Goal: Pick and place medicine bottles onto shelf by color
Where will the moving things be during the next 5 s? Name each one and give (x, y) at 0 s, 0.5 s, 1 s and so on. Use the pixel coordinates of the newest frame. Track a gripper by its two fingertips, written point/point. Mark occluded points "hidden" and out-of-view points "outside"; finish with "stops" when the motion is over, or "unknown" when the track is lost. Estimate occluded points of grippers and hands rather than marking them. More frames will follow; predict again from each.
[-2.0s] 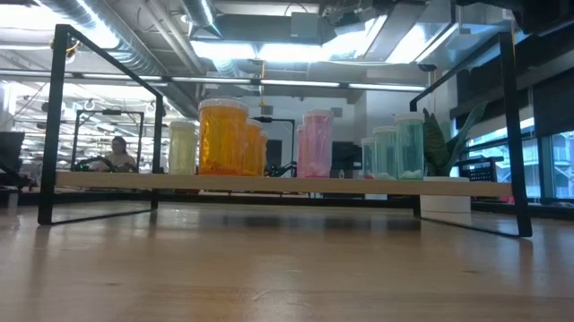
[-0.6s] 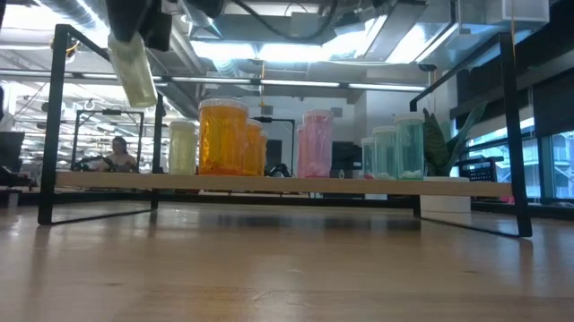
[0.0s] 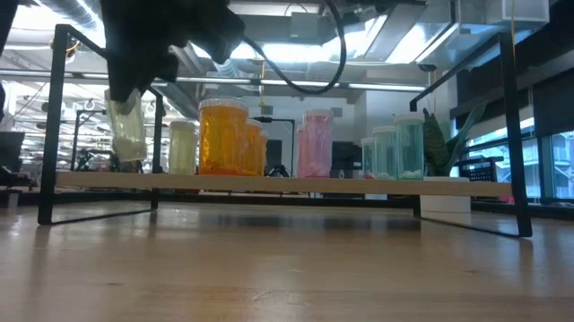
pale yellow medicine bottle: (126, 124) (134, 130) (133, 129) (131, 129) (139, 132) (144, 136) (143, 139) (152, 141) stops
robot's left gripper: (120, 111)/(117, 103) (128, 116)/(125, 110) (134, 118)/(132, 112) (135, 118)/(132, 112) (130, 116)/(128, 109) (135, 127)/(131, 121) (133, 128)/(129, 120) (151, 116)/(147, 106) (147, 103)/(141, 90) (167, 42)/(162, 36) outside

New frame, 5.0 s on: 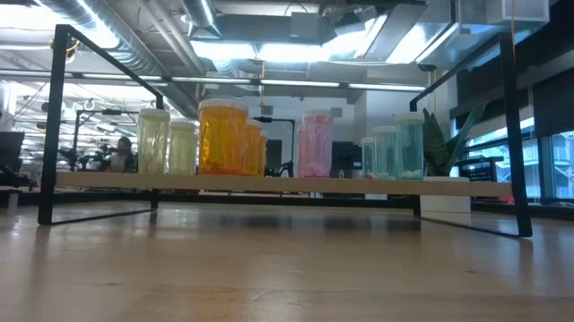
robot's left gripper: outside outside outside outside outside (123, 29)/(122, 29) (132, 51)/(132, 51) (133, 56)/(132, 54) stops
robot's right gripper: outside outside outside outside outside (503, 4)/(502, 5) (511, 36)/(511, 36) (512, 46)/(511, 46) stops

